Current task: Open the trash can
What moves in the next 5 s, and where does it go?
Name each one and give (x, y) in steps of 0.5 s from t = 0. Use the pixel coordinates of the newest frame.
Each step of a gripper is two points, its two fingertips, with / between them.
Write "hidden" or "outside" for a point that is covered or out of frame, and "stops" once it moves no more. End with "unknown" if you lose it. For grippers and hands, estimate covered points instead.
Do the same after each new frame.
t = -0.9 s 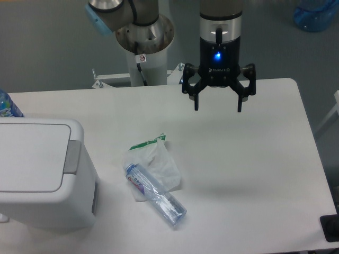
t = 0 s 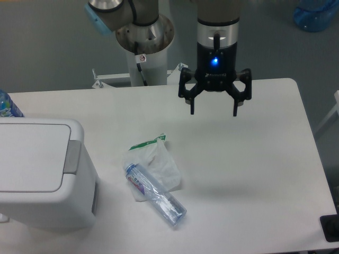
gripper: (235, 113)/(196, 112) (207, 122)/(168, 120) (170, 143)/(130, 136) (140, 153)/(100, 144) (124, 162)/(83, 153) (117, 163)/(77, 154) (115, 163)/(74, 153) stops

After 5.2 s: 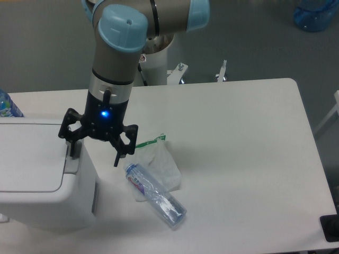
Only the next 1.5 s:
gripper: (114, 163)/(74, 154) (114, 163)/(74, 154) (141, 158)/(98, 151) (256, 131)/(214, 131)

